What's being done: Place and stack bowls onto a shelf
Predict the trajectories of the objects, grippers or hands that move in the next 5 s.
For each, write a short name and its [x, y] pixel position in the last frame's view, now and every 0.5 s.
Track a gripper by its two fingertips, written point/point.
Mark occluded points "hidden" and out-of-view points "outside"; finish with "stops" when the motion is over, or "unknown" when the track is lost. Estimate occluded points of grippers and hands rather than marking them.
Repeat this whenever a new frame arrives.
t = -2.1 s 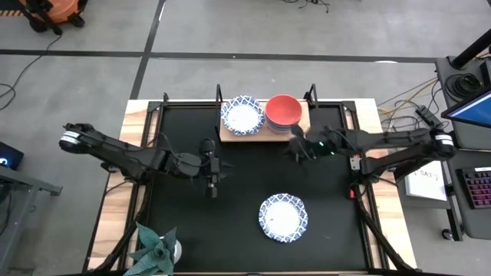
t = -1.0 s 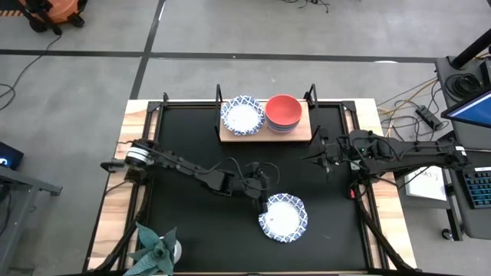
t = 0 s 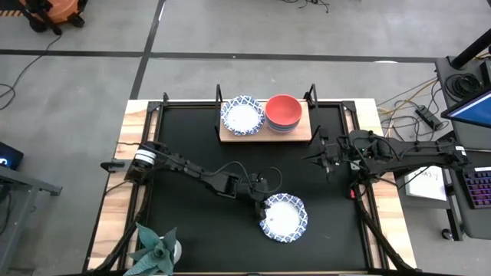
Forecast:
blue and white patterned bowl: [283, 218] [278, 220] [262, 178] [241, 121] [237, 108] [235, 107] [240, 110] stops
left gripper: [262, 216]/[269, 209] [259, 218]/[265, 212] [243, 181]/[249, 175] [226, 131]/[232, 124] [225, 119]/[231, 111] [226, 117]/[231, 110] [222, 118]/[228, 110] [222, 128]/[229, 122] [224, 129]/[232, 121] [227, 133]/[235, 124] [228, 134]/[238, 127]

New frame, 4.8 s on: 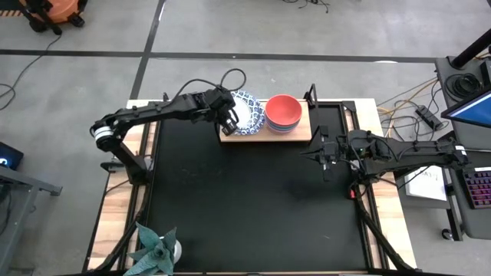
left gripper: [228, 135]/[237, 126] [228, 133]/[239, 127] [229, 141]/[236, 135] [229, 148]/[232, 143] [230, 155]/[229, 151] [205, 154]/[204, 151] [191, 156]/[191, 153] [193, 156]/[193, 154] [194, 150]/[194, 148] stops
right gripper: [299, 153]/[305, 157] [299, 153]/[305, 157] [306, 154]/[310, 159] [312, 154]/[315, 160] [318, 155]/[319, 162] [319, 159]/[320, 164] [317, 162]/[319, 165] [315, 164]/[317, 167] stops

